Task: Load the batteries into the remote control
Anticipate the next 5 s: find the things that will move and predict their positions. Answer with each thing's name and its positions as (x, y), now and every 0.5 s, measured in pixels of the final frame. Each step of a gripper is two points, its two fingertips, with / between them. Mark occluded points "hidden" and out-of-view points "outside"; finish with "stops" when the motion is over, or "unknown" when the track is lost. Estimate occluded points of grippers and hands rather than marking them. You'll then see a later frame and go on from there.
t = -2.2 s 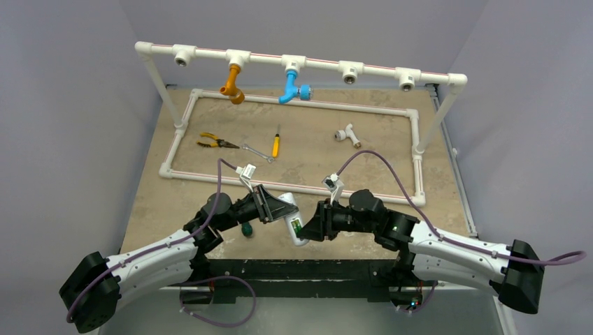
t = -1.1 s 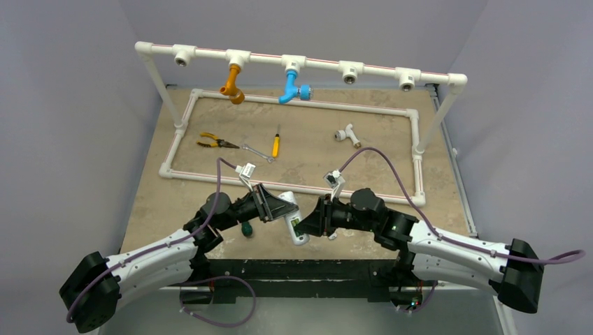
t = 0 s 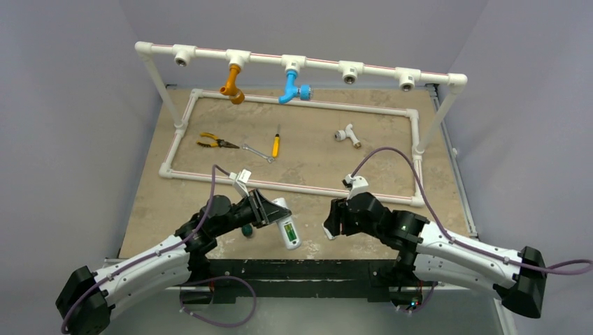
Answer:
white battery cover: (329, 231) (329, 231) hidden hidden hidden hidden hidden hidden (309, 218) (304, 219) (297, 220)
robot's right gripper: (325, 224)/(339, 220) (324, 234)/(337, 229) (326, 236)/(337, 232) (326, 235)/(335, 232) (326, 234)/(334, 230) (325, 234)/(332, 231) (328, 236)/(335, 233) (327, 232)/(333, 229) (312, 222)/(318, 218) (300, 222)/(306, 218) (296, 225)/(302, 221)

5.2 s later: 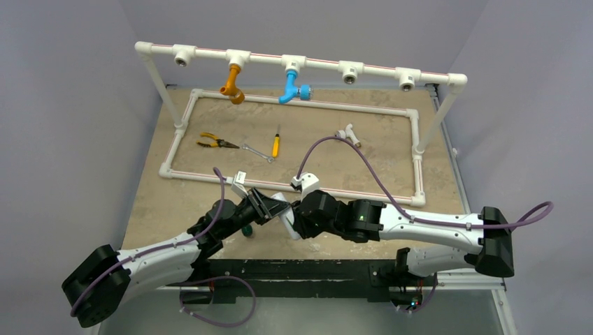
white battery cover: (293, 220) (292, 221) (291, 221) (293, 221) (295, 221) hidden (317, 252) stops
robot's right gripper: (295, 226)/(301, 222) (294, 229)/(300, 225) (293, 229)/(299, 226) (292, 229)/(297, 226) (295, 227)/(297, 226) (300, 226)/(301, 225) (329, 231)/(339, 229) (324, 242)/(335, 239) (320, 244)/(330, 241) (320, 246)/(326, 244) (318, 251)/(321, 250)

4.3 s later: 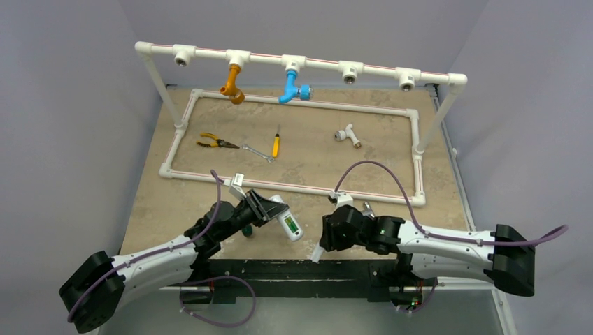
robot's right gripper: (320, 243)/(329, 241) (316, 249)/(319, 248) (318, 248)/(321, 247) (315, 242)/(318, 241) (312, 231)/(314, 231) (306, 230)/(308, 229) (316, 234)/(317, 234) (328, 239)/(329, 238) (321, 238)/(322, 237) (315, 253)/(316, 252) (313, 256)/(314, 255)

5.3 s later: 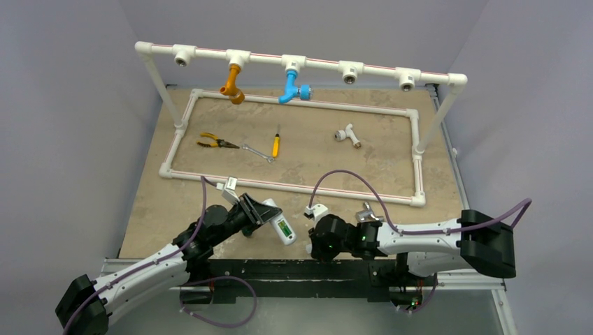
white battery cover: (316, 247) hidden hidden (322, 239) (323, 239) hidden hidden hidden hidden hidden (303, 217)
robot's right gripper: (312, 255)/(313, 254) (308, 249)/(309, 248) (311, 242)/(312, 241) (314, 232)/(315, 232) (308, 232)/(314, 229) (318, 237)/(333, 228) (322, 240)/(332, 234) (322, 243)/(331, 238) (324, 243)/(330, 239) (327, 237)/(333, 234) (312, 224)/(318, 221)

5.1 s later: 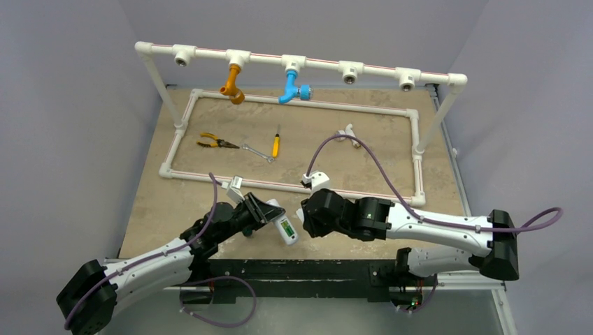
white battery cover: (303, 217) (292, 222) (287, 224) (286, 225) (286, 225) (285, 226) (284, 227) (284, 226) stops
robot's right gripper: (305, 225)/(312, 222) (291, 231)/(297, 228) (289, 233)/(295, 229) (290, 234)/(296, 230) (289, 234)/(295, 231) (288, 234)/(294, 230) (287, 234)/(293, 230) (286, 234)/(293, 230) (286, 232)/(293, 228) (282, 230)/(294, 223) (279, 224)/(299, 214)

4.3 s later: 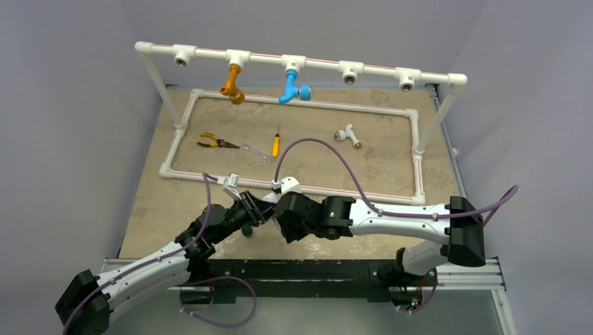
robot's right gripper: (283, 231)/(293, 226) (281, 227)/(296, 218) (298, 218)/(318, 213) (294, 217)/(308, 217) (288, 221)/(298, 221) (292, 221)/(296, 221) (292, 218)/(295, 218) (293, 219)/(301, 219) (290, 220)/(300, 220) (289, 220)/(297, 220) (289, 223)/(292, 223)

